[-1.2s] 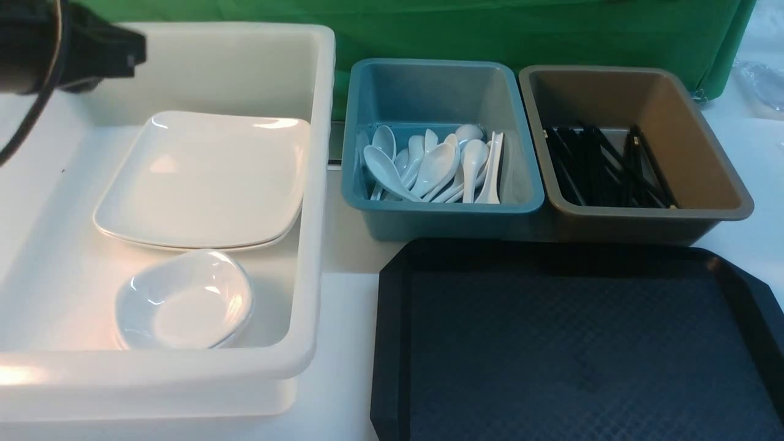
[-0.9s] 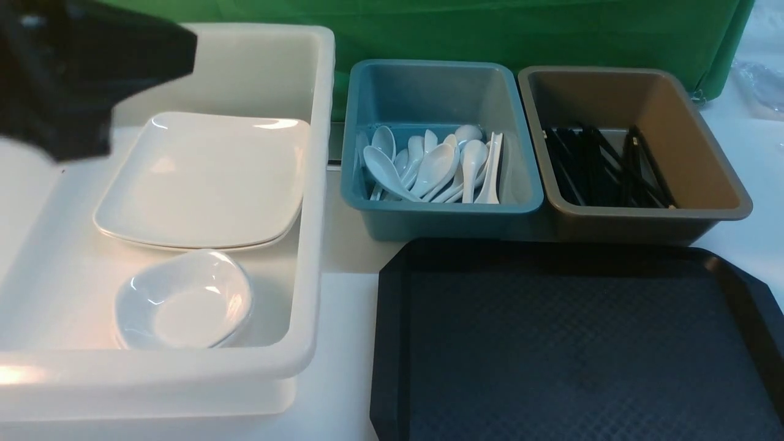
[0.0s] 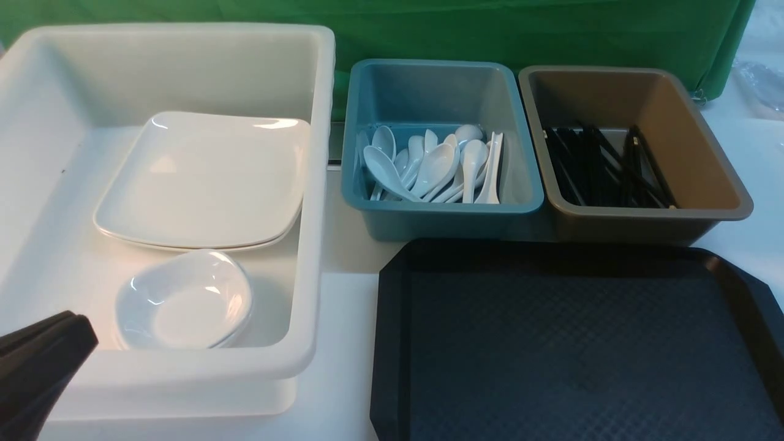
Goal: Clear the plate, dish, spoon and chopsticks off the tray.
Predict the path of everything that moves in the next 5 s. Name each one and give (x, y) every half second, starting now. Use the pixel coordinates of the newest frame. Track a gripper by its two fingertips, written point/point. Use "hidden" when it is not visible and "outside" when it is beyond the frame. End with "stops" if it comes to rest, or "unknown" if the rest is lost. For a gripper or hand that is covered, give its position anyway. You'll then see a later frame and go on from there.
robot's left gripper: (76, 324)/(77, 325) (67, 330)/(69, 330) (51, 333)/(53, 334) (19, 362)/(21, 362) (0, 397)/(3, 397) stops

